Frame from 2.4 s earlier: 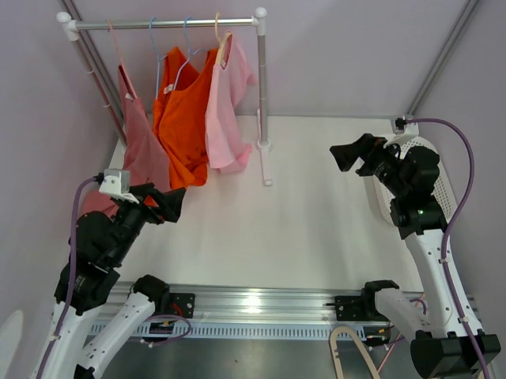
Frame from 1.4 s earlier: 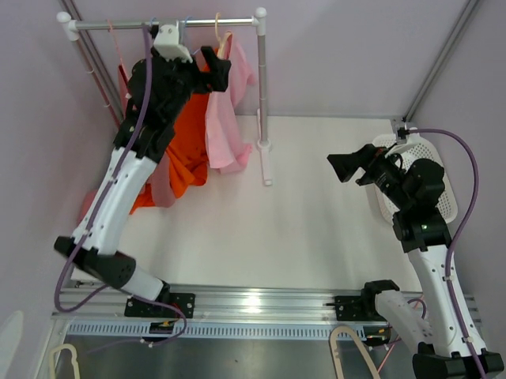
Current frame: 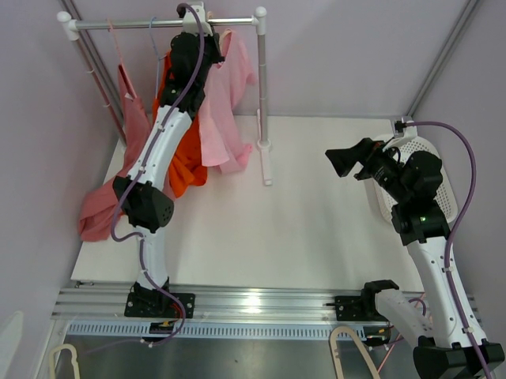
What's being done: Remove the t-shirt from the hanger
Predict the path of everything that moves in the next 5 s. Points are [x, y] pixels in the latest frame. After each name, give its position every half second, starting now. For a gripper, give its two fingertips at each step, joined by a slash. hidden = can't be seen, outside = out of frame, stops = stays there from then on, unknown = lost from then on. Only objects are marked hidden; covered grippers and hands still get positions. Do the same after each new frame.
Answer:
light pink t-shirt: [225, 109] [222, 105] [219, 104] [222, 117] [223, 135] [225, 140] [233, 169] [237, 187] [240, 193] [245, 188] [406, 64]
beige plastic hanger: [215, 69] [212, 64] [206, 63] [202, 78] [201, 98] [207, 105] [212, 117] [205, 169] [188, 195] [184, 153] [201, 132]
robot's left gripper: [217, 36]/[217, 36] [216, 30]/[216, 30] [205, 24]/[205, 24] [195, 54]/[195, 54] [190, 75]/[190, 75] [199, 78]/[199, 78] [208, 72]/[208, 72] [212, 120]/[212, 120] [178, 156]/[178, 156] [176, 109]/[176, 109] [200, 88]/[200, 88]
robot's right gripper: [327, 151]/[350, 149] [324, 153]/[346, 150] [324, 156]/[346, 153] [280, 171]/[295, 158] [230, 198]/[239, 175] [215, 190]/[215, 190] [233, 261]/[233, 261] [252, 204]/[252, 204] [246, 187]/[246, 187] [259, 172]/[259, 172] outside

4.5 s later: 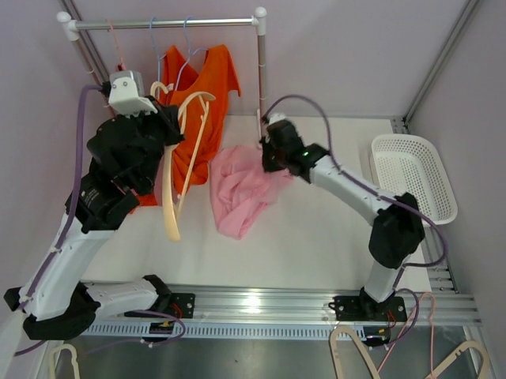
light pink t-shirt: [245, 187] [418, 55] [414, 156] [416, 170] [416, 176] stops
beige plastic hanger: [183, 150] [202, 130] [209, 109] [207, 93] [211, 91] [224, 80] [238, 75] [241, 70] [238, 66] [235, 66] [233, 66]
robot's left gripper: [175, 106]/[175, 106] [201, 88]/[201, 88] [208, 66]/[208, 66] [204, 48]/[204, 48] [215, 50]/[215, 50] [234, 43]/[234, 43] [245, 37]/[245, 37] [246, 34]/[246, 34] [239, 26]/[239, 26] stops
robot's right gripper: [264, 163]/[264, 163] outside [450, 100]/[450, 100] [470, 109]/[477, 118] [442, 94]/[469, 119] [421, 97]/[451, 117] [408, 97]/[438, 115] [412, 97]/[443, 114] [410, 96]/[440, 114] [412, 97]/[444, 114] [365, 105]/[396, 111]

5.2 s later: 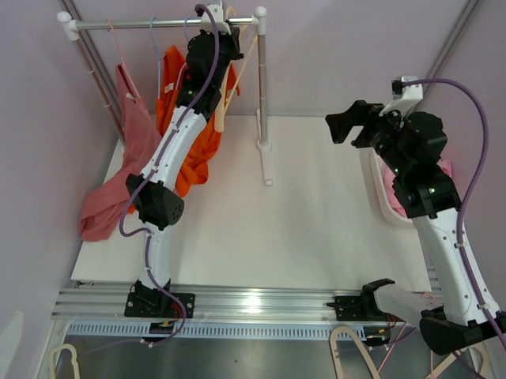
orange t-shirt: [196, 118] [196, 118] [196, 118] [196, 118] [196, 118] [196, 118] [198, 118] [201, 116] [199, 112] [198, 120] [204, 149]
blue wire hanger: [188, 75] [188, 75] [188, 75] [188, 75] [188, 75] [188, 75] [189, 75] [190, 72] [186, 65] [179, 74] [183, 106]
robot's left gripper: [237, 29]/[237, 29] [240, 40]/[242, 40] [239, 45]/[261, 49] [206, 32]/[237, 36] [162, 40]/[196, 37] [168, 58]/[195, 55] [178, 61]/[193, 60] [196, 57]/[196, 57] [190, 50]/[190, 50] [177, 63]/[177, 63] [184, 98]/[184, 98]
robot's right gripper: [329, 116]/[359, 115] [309, 125]/[339, 121] [307, 129]/[337, 125] [307, 131]/[337, 128] [307, 134]/[337, 130] [307, 135]/[337, 131] [308, 136]/[338, 132] [309, 136]/[339, 132] [309, 138]/[339, 134] [278, 152]/[301, 139] [218, 235]/[234, 206]

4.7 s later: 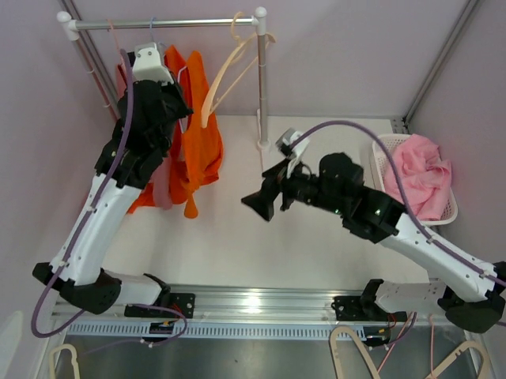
orange t-shirt: [199, 134] [208, 162] [216, 189] [213, 195] [213, 202] [212, 209] [213, 209] [257, 226] [415, 130] [429, 135] [426, 160]
blue wire hanger: [180, 93] [186, 118] [198, 128] [184, 142] [159, 198] [126, 193] [129, 153] [178, 109] [185, 89] [202, 76] [206, 68]
robot's left gripper: [180, 87]/[180, 87] [185, 102]/[185, 102] [194, 101]/[194, 101] [180, 111]/[180, 111] [164, 184]/[164, 184] [116, 164]/[116, 164] [119, 122]/[119, 122] [178, 80]/[178, 80] [179, 63]/[179, 63] [203, 53]/[203, 53] [208, 47]/[208, 47]
robot's right gripper: [242, 198]/[262, 174] [204, 237]/[221, 208] [211, 245]/[211, 244] [221, 264]/[221, 264] [228, 215]/[228, 215] [206, 203]/[230, 190] [206, 218]/[228, 206] [258, 217]/[261, 216] [449, 88]/[454, 90] [440, 132]/[444, 134] [447, 154]/[450, 157]

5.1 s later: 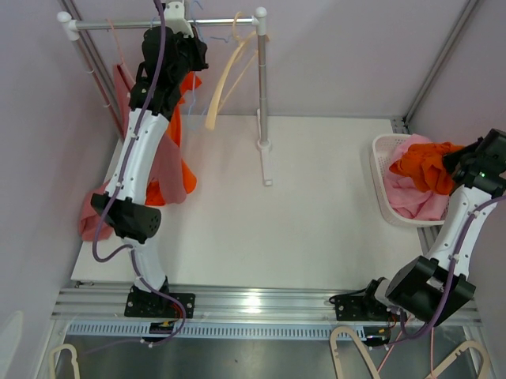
orange t-shirt: [428, 166] [424, 178] [418, 189] stops
blue wire hanger: [206, 66] [216, 70] [228, 73] [229, 73] [229, 73] [230, 74] stops
orange t-shirt with white label: [168, 133] [168, 133] [168, 133] [168, 133] [168, 133] [169, 132] [171, 131] [173, 126] [174, 119] [175, 119] [184, 146]
blue wire hanger: [159, 75] [159, 75] [159, 75] [159, 75] hidden hidden [164, 75] [165, 70] [162, 64] [161, 65] [170, 96]
robot's left gripper: [206, 47]/[206, 47] [222, 47]/[222, 47] [224, 59]/[247, 62] [155, 42]/[190, 40] [154, 61]/[183, 56] [151, 60]/[178, 55] [157, 57]/[179, 52] [158, 54]/[164, 52] [168, 53]/[168, 53] [163, 39]/[163, 39] [168, 83]/[168, 83]
robot's right gripper: [447, 157]/[449, 161] [447, 135]/[460, 163] [411, 95]/[431, 118] [391, 102]/[413, 122] [382, 105]/[405, 124] [382, 109]/[406, 126] [383, 108]/[407, 124] [381, 108]/[406, 124] [380, 108]/[405, 124] [348, 116]/[375, 124] [241, 199]/[261, 177]

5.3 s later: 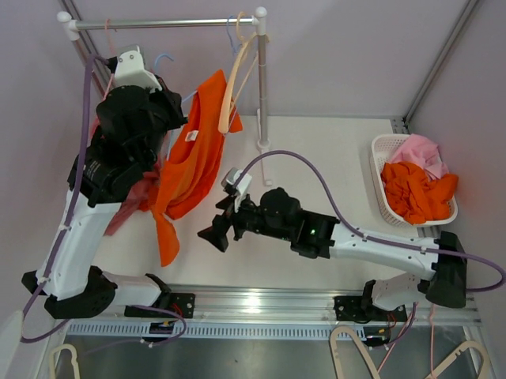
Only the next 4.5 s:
orange t-shirt with white label: [190, 164] [189, 171] [185, 202] [196, 216] [218, 199] [396, 162] [440, 159] [422, 180] [416, 190] [416, 190]
blue wire hanger: [176, 117] [171, 122] [173, 126] [154, 170] [120, 209] [134, 205] [145, 188] [153, 144] [172, 109] [186, 87]
dusty red t-shirt: [126, 162] [123, 148] [119, 144] [129, 139] [132, 136] [141, 138] [150, 150] stops
pink wire hanger: [115, 75] [117, 74] [117, 73] [118, 73] [119, 74] [123, 75] [127, 75] stops
robot's left gripper: [177, 95]/[177, 95] [173, 98]/[173, 98] [172, 86]/[172, 86] [165, 120]/[165, 120] [105, 172]/[105, 172] [151, 160]/[151, 160] [158, 156]/[158, 156] [170, 114]/[170, 114] [171, 72]/[171, 72] [187, 46]/[187, 46]
robot's right gripper: [198, 233]/[216, 206] [166, 233]/[170, 225] [177, 274]/[177, 273] [199, 245]/[199, 245] [255, 186]/[255, 186] [491, 13]/[491, 13] [458, 85]/[459, 85] [430, 161]/[432, 165] [439, 128]/[454, 157] [430, 97]/[455, 117]

